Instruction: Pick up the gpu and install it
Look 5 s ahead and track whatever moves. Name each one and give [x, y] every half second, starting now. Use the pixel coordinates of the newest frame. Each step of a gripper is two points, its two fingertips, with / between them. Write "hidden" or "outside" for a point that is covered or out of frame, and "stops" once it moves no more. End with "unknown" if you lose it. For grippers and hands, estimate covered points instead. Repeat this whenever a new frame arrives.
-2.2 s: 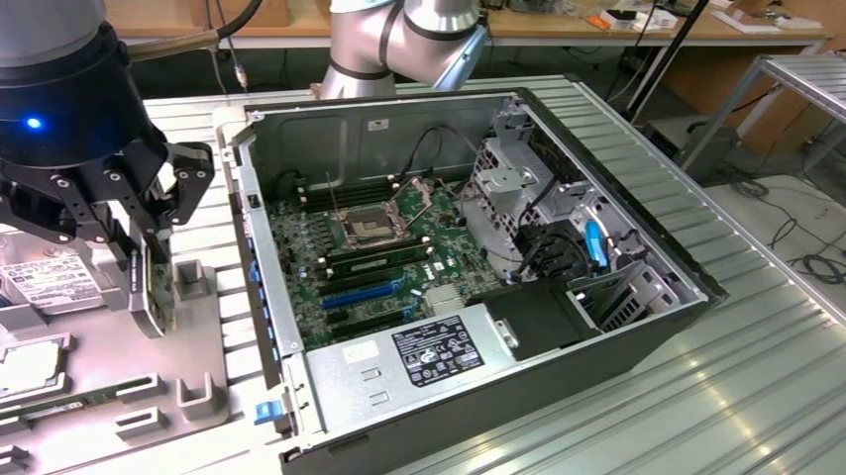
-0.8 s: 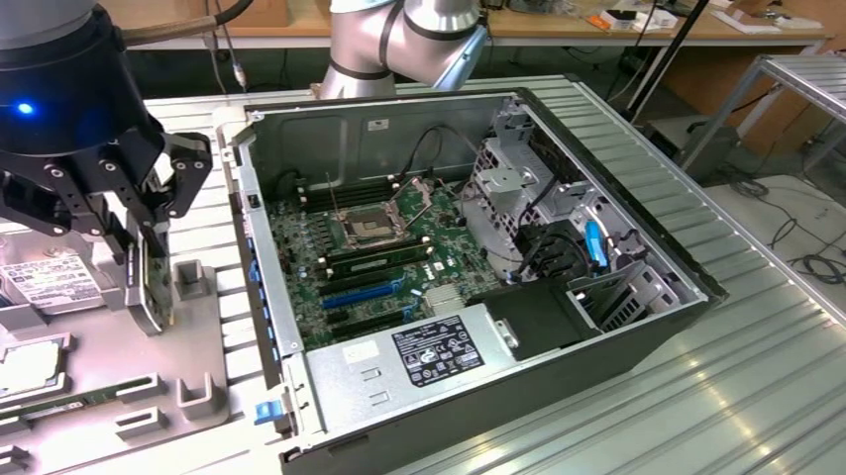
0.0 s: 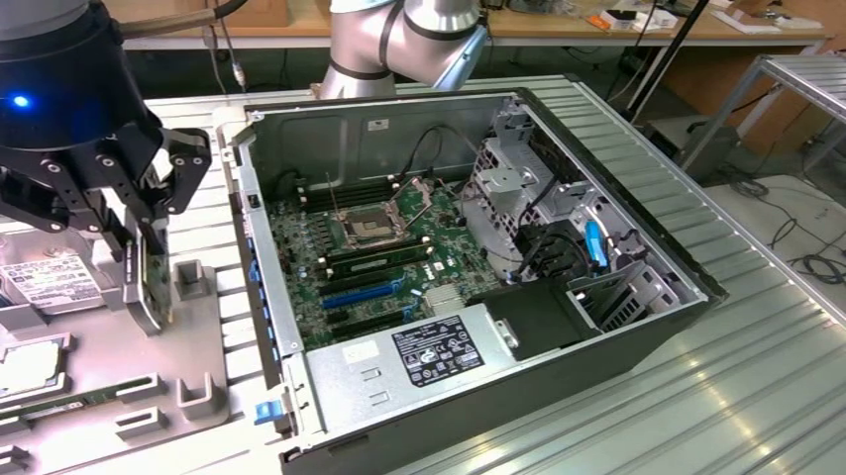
graphics card: [149, 257] [148, 254] [146, 250] [144, 246] [142, 243] [141, 240] [140, 236] [138, 232] [137, 229] [136, 225] [134, 222]
gripper: [155, 245]/[129, 250] [153, 242]/[127, 246] [152, 238]/[126, 243] [150, 235]/[124, 239] [148, 231]/[122, 236] [147, 228]/[120, 233] [146, 225]/[118, 229] [144, 222]/[117, 226] [142, 218]/[115, 222] [141, 214]/[113, 218] [139, 210]/[111, 214]

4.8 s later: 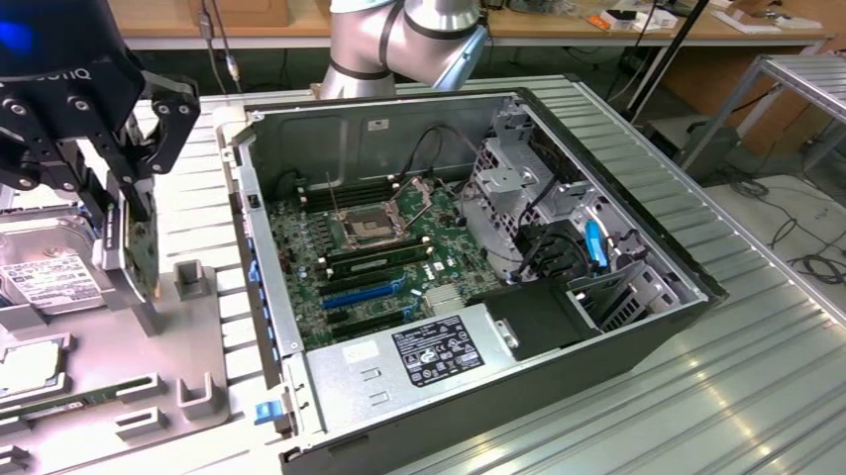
graphics card: [135, 223] [133, 220] [132, 218] [137, 218] [145, 216] [152, 215] [161, 212] [168, 210] [176, 208] [183, 207] [192, 205]
gripper: [140, 212]/[111, 216] [137, 206]/[109, 211] [136, 204]/[108, 209] [142, 204]/[113, 208] [151, 203]/[123, 207] [160, 202]/[132, 206] [167, 201]/[139, 205] [176, 200]/[148, 204] [184, 198]/[157, 202] [192, 197]/[166, 201] [200, 196]/[173, 200]

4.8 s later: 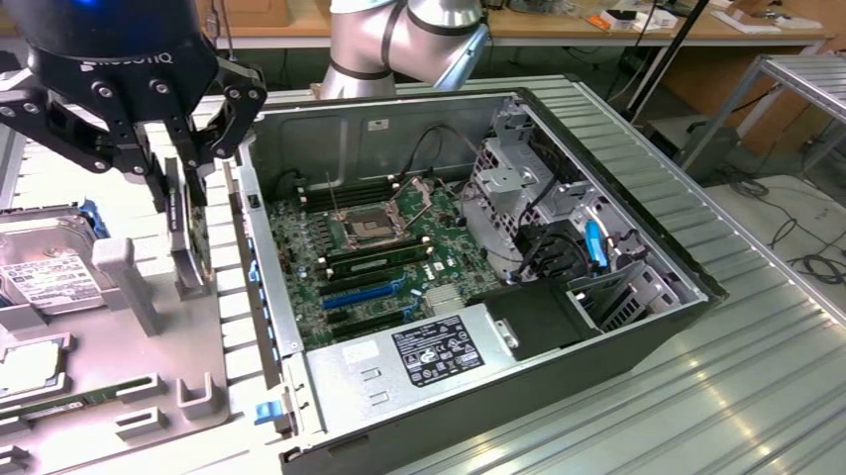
graphics card: [188, 206] [198, 204] [209, 202] [219, 201] [228, 198] [239, 197] [250, 197] [258, 196] [267, 195] [276, 194] [287, 192]
gripper: [197, 197]/[170, 201] [205, 196]/[179, 199] [214, 194]/[189, 198] [228, 192]/[203, 196] [238, 191]/[214, 195] [250, 189]/[226, 193] [260, 188]/[236, 192] [267, 187]/[244, 191] [276, 186]/[253, 189] [287, 184]/[264, 188] [294, 183]/[271, 186]

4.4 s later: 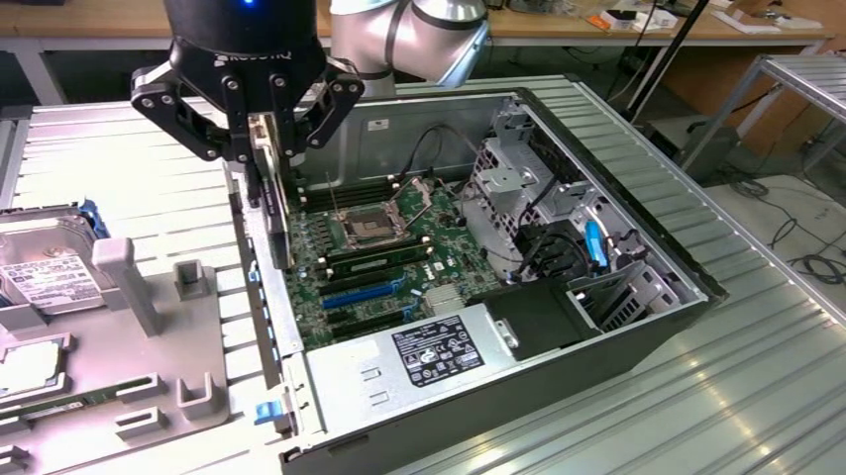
graphics card: [274, 194] [285, 192] [296, 191] [307, 189] [318, 188] [329, 186] [341, 185] [359, 183] [376, 180] [394, 177] [406, 174]
gripper: [285, 185]/[262, 188] [292, 184]/[270, 187] [300, 182]/[277, 186] [309, 181]/[287, 184] [323, 179]/[301, 182] [339, 177]/[318, 180] [350, 175]/[330, 178] [369, 172]/[349, 175] [386, 170]/[367, 173] [399, 168]/[380, 171] [415, 166]/[397, 168]

